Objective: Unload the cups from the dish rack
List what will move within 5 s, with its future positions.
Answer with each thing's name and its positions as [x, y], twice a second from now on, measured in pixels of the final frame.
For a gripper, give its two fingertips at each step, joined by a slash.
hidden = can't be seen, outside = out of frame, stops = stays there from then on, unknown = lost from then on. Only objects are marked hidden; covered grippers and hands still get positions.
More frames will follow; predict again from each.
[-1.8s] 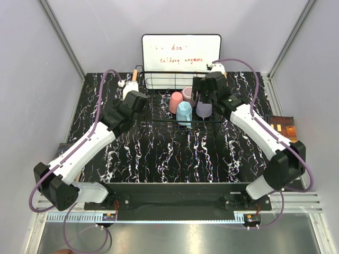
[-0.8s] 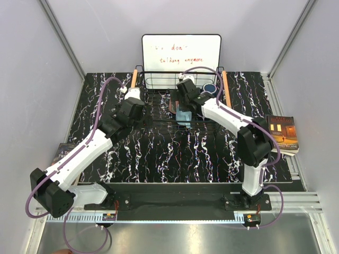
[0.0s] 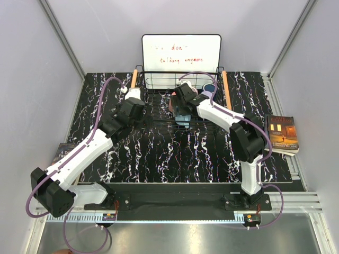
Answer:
light blue mug: [183, 113] [183, 109] [181, 100] [183, 100] [176, 102] [173, 104] [173, 102] [173, 104] [173, 107] stops
robot's left gripper: [130, 121]/[150, 120] [130, 120]/[149, 119] [133, 110]/[150, 105] [155, 109]/[165, 107] [164, 104]/[170, 104] [170, 104]/[173, 104] [173, 102]/[173, 102] [172, 103]/[173, 103] [173, 107]/[174, 107] [172, 108]/[172, 108] [170, 109]/[171, 109]
robot's right gripper: [177, 113]/[191, 111] [178, 105]/[194, 103] [177, 96]/[190, 97] [183, 95]/[187, 101] [180, 95]/[182, 100] [173, 101]/[175, 105] [173, 98]/[174, 103] [173, 99]/[175, 104] [172, 105]/[176, 109] stops

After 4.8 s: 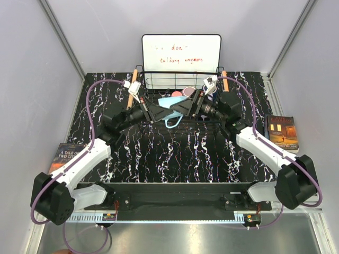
light blue mug: [172, 109] [171, 108] [161, 104] [144, 101] [116, 94] [107, 97] [107, 104] [107, 102] [107, 102] [107, 102] hidden
robot's left gripper: [171, 109]/[171, 109] [170, 108]/[170, 108] [165, 104]/[165, 104] [147, 99]/[148, 99] [119, 89]/[121, 89] [112, 91]/[113, 91] [113, 103]/[113, 102] [113, 101]/[114, 100] [110, 100]/[116, 97] [101, 80]/[117, 72] [121, 97]/[139, 90]
robot's right gripper: [172, 106]/[179, 107] [171, 106]/[176, 107] [177, 102]/[183, 104] [191, 97]/[204, 100] [194, 99]/[209, 103] [191, 103]/[207, 106] [187, 104]/[203, 107] [186, 105]/[202, 108] [186, 105]/[202, 108] [187, 103]/[204, 106] [196, 92]/[215, 95]

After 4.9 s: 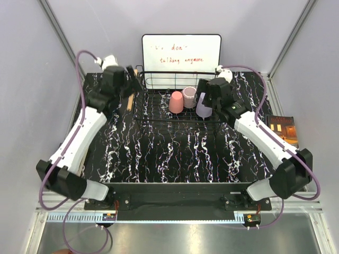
lavender plastic cup: [204, 105] [204, 105] [205, 105] [203, 105] [204, 105] [201, 95] [189, 98] [179, 105] [177, 101] [177, 103] [160, 100]
robot's left gripper: [120, 91]/[138, 84] [124, 116]/[143, 110] [125, 117]/[144, 112] [127, 119]/[145, 114] [128, 119]/[146, 114] [130, 118]/[148, 113] [145, 108]/[160, 106] [161, 102]/[169, 103] [172, 102]/[174, 104] [177, 105]/[177, 105] [165, 105]/[165, 105]
robot's right gripper: [196, 95]/[215, 98] [193, 93]/[211, 94] [201, 95]/[218, 96] [199, 100]/[212, 101] [200, 100]/[213, 101] [199, 87]/[213, 89] [190, 91]/[201, 94] [182, 98]/[186, 101] [181, 96]/[181, 97] [181, 97]/[181, 100] [184, 101]/[190, 102]

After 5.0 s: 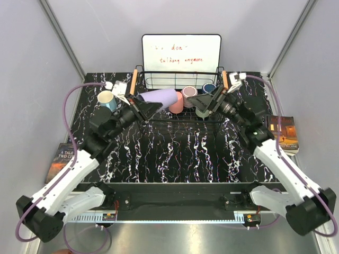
lavender plastic cup: [158, 100] [146, 115] [148, 134] [151, 150] [152, 151] stops
light green plastic cup: [203, 107] [203, 107] [203, 107] [203, 107] [203, 107] [203, 107] [203, 107] [203, 107] [203, 107] [203, 105] [200, 99]
robot's left gripper: [161, 103]/[162, 103] [143, 128]/[144, 128] [145, 150]/[146, 150] [158, 154]/[159, 154] [161, 156]/[163, 157] [159, 143]/[167, 147] [149, 119]/[162, 122] [152, 119]/[165, 121] [153, 121]/[166, 124] stops
robot's right gripper: [188, 97]/[196, 98] [198, 96]/[212, 99] [197, 101]/[212, 105] [196, 105]/[211, 109] [196, 106]/[211, 109] [196, 106]/[211, 109] [198, 97]/[215, 101] [196, 98]/[214, 99] [197, 106]/[212, 106] [199, 107]/[210, 107] [198, 93]/[211, 94]

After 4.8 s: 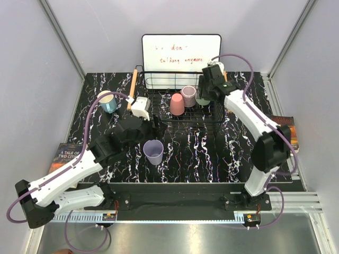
light green plastic cup: [204, 96] [191, 106] [185, 110] [183, 113] [182, 116] [170, 117] [144, 125] hidden [153, 149] stops
robot's left gripper: [153, 123]/[167, 125] [152, 112]/[165, 113] [163, 113]/[171, 117] [170, 112]/[177, 116] [180, 116]/[180, 116] [173, 114]/[173, 114] [150, 117]/[150, 117] [144, 138]/[144, 138] [156, 146]/[156, 146] [160, 147]/[162, 148] [154, 135]/[165, 140]
robot's right gripper: [200, 96]/[213, 97] [188, 104]/[194, 104] [187, 113]/[188, 112] [185, 117]/[185, 116] [183, 120]/[183, 120] [190, 119]/[198, 116] [203, 114]/[220, 116] [201, 118]/[218, 120] [201, 121]/[218, 122] [201, 122]/[217, 124] [198, 121]/[215, 123]

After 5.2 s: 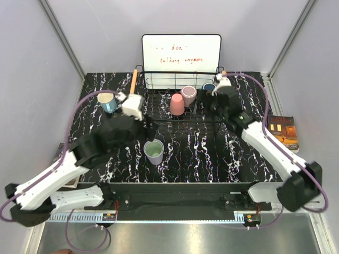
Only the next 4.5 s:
salmon pink plastic cup: [177, 105] [177, 105] [177, 105] [177, 105] [176, 105] [180, 105] [190, 101] [190, 117] [186, 119] [183, 120]
robot's left gripper: [144, 121]/[158, 125] [143, 124]/[158, 127] [145, 125]/[159, 128] [146, 126]/[160, 129] [147, 127]/[161, 130] [147, 127]/[161, 130] [154, 122]/[167, 123] [161, 116]/[172, 118] [168, 114]/[175, 118] [181, 119]/[183, 121]
robot's right gripper: [190, 106]/[207, 107] [171, 98]/[188, 97] [171, 103]/[188, 101] [171, 107]/[186, 105] [172, 106]/[183, 105] [175, 107]/[187, 105] [189, 103]/[202, 102] [189, 122]/[196, 120] [186, 125]/[190, 122] [183, 127]/[187, 123]

